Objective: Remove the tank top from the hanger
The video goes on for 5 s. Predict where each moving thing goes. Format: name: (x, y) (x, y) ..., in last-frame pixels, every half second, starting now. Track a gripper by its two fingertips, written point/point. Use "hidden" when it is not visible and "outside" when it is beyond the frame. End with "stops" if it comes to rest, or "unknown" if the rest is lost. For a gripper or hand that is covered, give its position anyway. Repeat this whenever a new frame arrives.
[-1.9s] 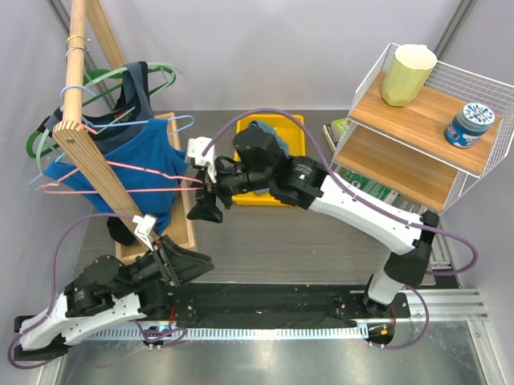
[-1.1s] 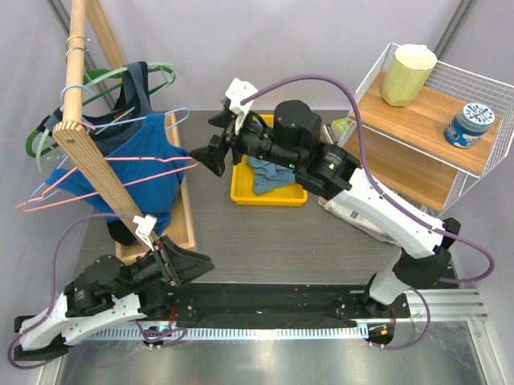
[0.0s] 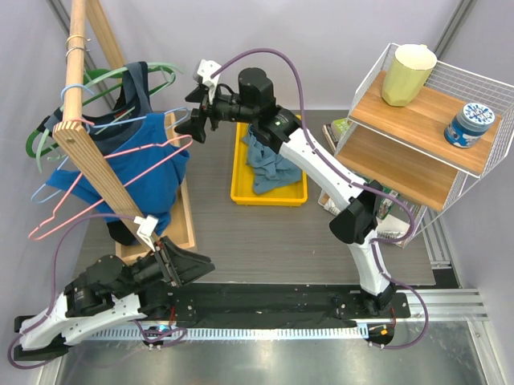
bright blue tank top: (130, 173) (130, 173) (129, 174) (128, 171) (125, 167) (112, 173) (112, 179) (114, 186) (120, 195) (128, 206) (162, 204)
light blue wire hanger: (104, 142) (104, 141) (101, 137) (101, 130) (93, 125) (73, 134) (76, 143) (79, 152) (90, 163) (103, 177) (150, 170)
robot's left gripper: (211, 259)/(215, 264) (208, 259)/(213, 264) (208, 260)/(213, 264) (207, 259)/(212, 264) (208, 257)/(211, 261) (210, 256)/(211, 262) (214, 257)/(212, 265) (218, 258)/(215, 268) (222, 258)/(218, 270) (221, 258)/(214, 272) (237, 255)/(233, 270)
robot's right gripper: (175, 130)/(185, 100) (168, 142)/(172, 116) (163, 142)/(164, 136) (163, 142)/(163, 141) (160, 135)/(160, 134) (142, 144)/(142, 143) (142, 147)/(142, 146) (144, 153)/(144, 152) (142, 159)/(142, 158) (153, 178)/(153, 177) (203, 182)/(204, 182)

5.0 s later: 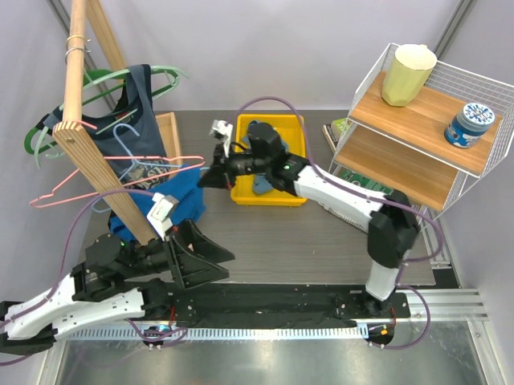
bright blue tank top: (157, 205) (210, 188) (246, 186) (259, 199) (264, 200) (261, 191) (255, 192) (252, 193) stops
light blue wire hanger: (145, 172) (211, 157) (259, 154) (270, 163) (273, 165) (269, 161) (265, 162) (263, 164) (260, 165) (259, 166) (254, 161)
robot's left gripper: (236, 256)/(232, 270) (270, 240)/(270, 255) (281, 188)/(294, 193) (286, 173)/(303, 171) (297, 172)/(307, 170) (303, 169)/(303, 169) (295, 167)/(295, 167) (289, 172)/(290, 172) (290, 173)/(290, 173) (290, 173)/(290, 173) (287, 169)/(288, 169)
robot's right gripper: (200, 182)/(200, 182) (259, 184)/(259, 183) (309, 199)/(310, 199) (315, 204)/(316, 203) (312, 208)/(312, 208) (304, 219)/(313, 207) (300, 233)/(314, 211) (294, 226)/(303, 209) (288, 227)/(293, 213) (288, 226)/(293, 213) (291, 222)/(291, 222)

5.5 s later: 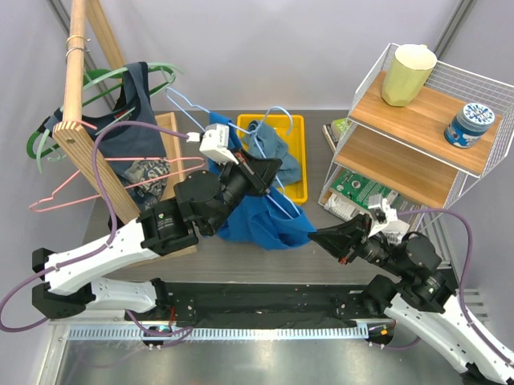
bright blue tank top: (252, 195) (253, 194) (247, 197) (244, 206) (248, 203) (252, 200) (255, 174) (267, 117) (282, 76) (267, 119) (275, 139)
light blue wire hanger: (243, 149) (241, 150) (248, 164) (251, 191) (254, 208) (258, 224) (243, 230) (227, 229) (227, 230) (231, 233) (231, 233)
robot's left gripper: (277, 158)/(278, 158) (274, 152)/(275, 152) (282, 170)/(283, 170) (278, 206)/(278, 206) (292, 224)/(292, 224) (291, 243)/(292, 243) (260, 251)/(260, 251) (246, 253)/(246, 253) (247, 253)/(247, 254) (251, 254)/(251, 255) (251, 254)/(251, 254)
robot's right gripper: (309, 232)/(309, 232) (306, 238)/(306, 238) (289, 230)/(290, 229) (280, 234)/(289, 219) (267, 224)/(276, 204) (261, 179)/(261, 178) (261, 127)/(262, 127) (275, 50)/(275, 50) (285, 10)/(286, 10) (274, 46)/(274, 46) (289, 86)/(290, 86)

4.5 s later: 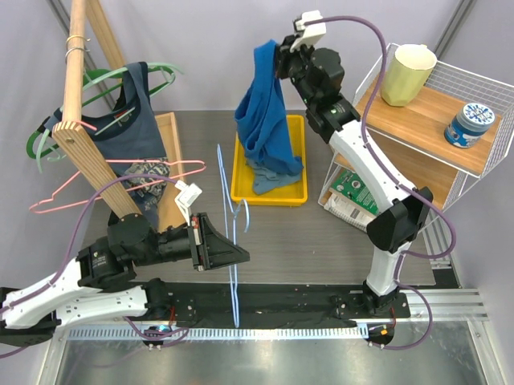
bright blue tank top: (267, 118) (275, 139) (273, 162) (275, 167) stops
light blue wire hanger: (231, 233) (230, 233) (234, 233) (243, 230) (256, 217) (267, 191) (270, 176) (271, 173) (271, 173) (271, 173) (276, 173)
robot's left gripper: (251, 254)/(251, 255) (251, 254)/(251, 254) (254, 254)/(254, 254) (258, 252)/(258, 252) (273, 237)/(273, 237) (295, 192)/(295, 192) (297, 174)/(297, 174) stops
robot's right gripper: (274, 46)/(274, 46) (289, 86)/(290, 86) (269, 153)/(269, 153) (264, 166)/(287, 158) (281, 195)/(305, 183) (318, 253)/(331, 230) (322, 253)/(328, 238) (314, 230)/(320, 221) (316, 224)/(321, 217) (320, 221)/(325, 215) (325, 215)/(326, 215)

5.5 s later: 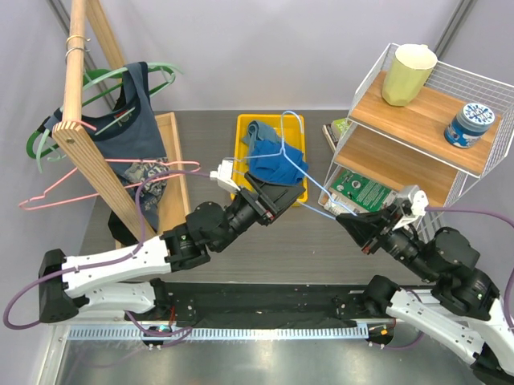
light blue wire hanger: (289, 172) (319, 177) (286, 200) (244, 167) (219, 137) (182, 149) (145, 161) (115, 149) (101, 138) (88, 128) (97, 134)
robot's left gripper: (294, 197)/(303, 187) (287, 229)/(291, 236) (254, 258)/(256, 274) (241, 264)/(240, 283) (236, 264)/(237, 285) (240, 264)/(242, 284) (244, 264)/(248, 282) (242, 263)/(246, 281) (239, 262)/(241, 280) stops
robot's right gripper: (338, 214)/(338, 214) (371, 221)/(372, 220) (329, 217)/(329, 217) (276, 168)/(276, 167) (269, 141)/(269, 140) (244, 141)/(244, 141) (207, 155)/(207, 154) (183, 135)/(183, 135) (159, 137)/(159, 136) (160, 125)/(160, 125) (170, 130)/(171, 129)

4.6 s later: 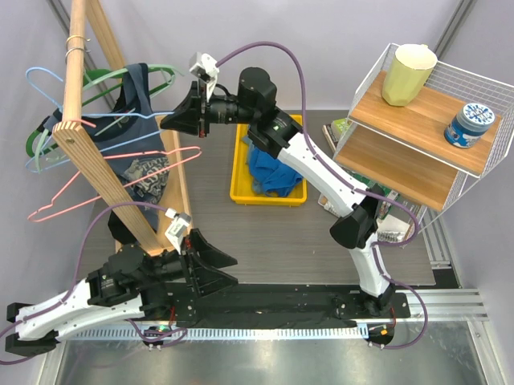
light blue wire hanger: (87, 127) (98, 135) (104, 143) (111, 155) (108, 163) (105, 167) (103, 159) (108, 162) (102, 160) (96, 167) (95, 168)
robot's left gripper: (238, 262)/(239, 279) (238, 261)/(239, 278) (240, 261)/(243, 277) (240, 260)/(242, 277) (241, 260)/(244, 277) (243, 261)/(247, 277) (260, 258)/(264, 274) (306, 223)/(316, 244) (291, 99)/(321, 98) (206, 67)/(235, 49) (174, 76)/(197, 56)
robot's right gripper: (160, 125)/(160, 124) (172, 131)/(172, 130) (181, 141)/(181, 140) (187, 149)/(187, 149) (195, 165)/(195, 152) (219, 180)/(229, 162) (270, 224)/(290, 213) (283, 224)/(306, 213) (295, 228)/(318, 217) (298, 230)/(320, 220) (292, 234)/(314, 224)

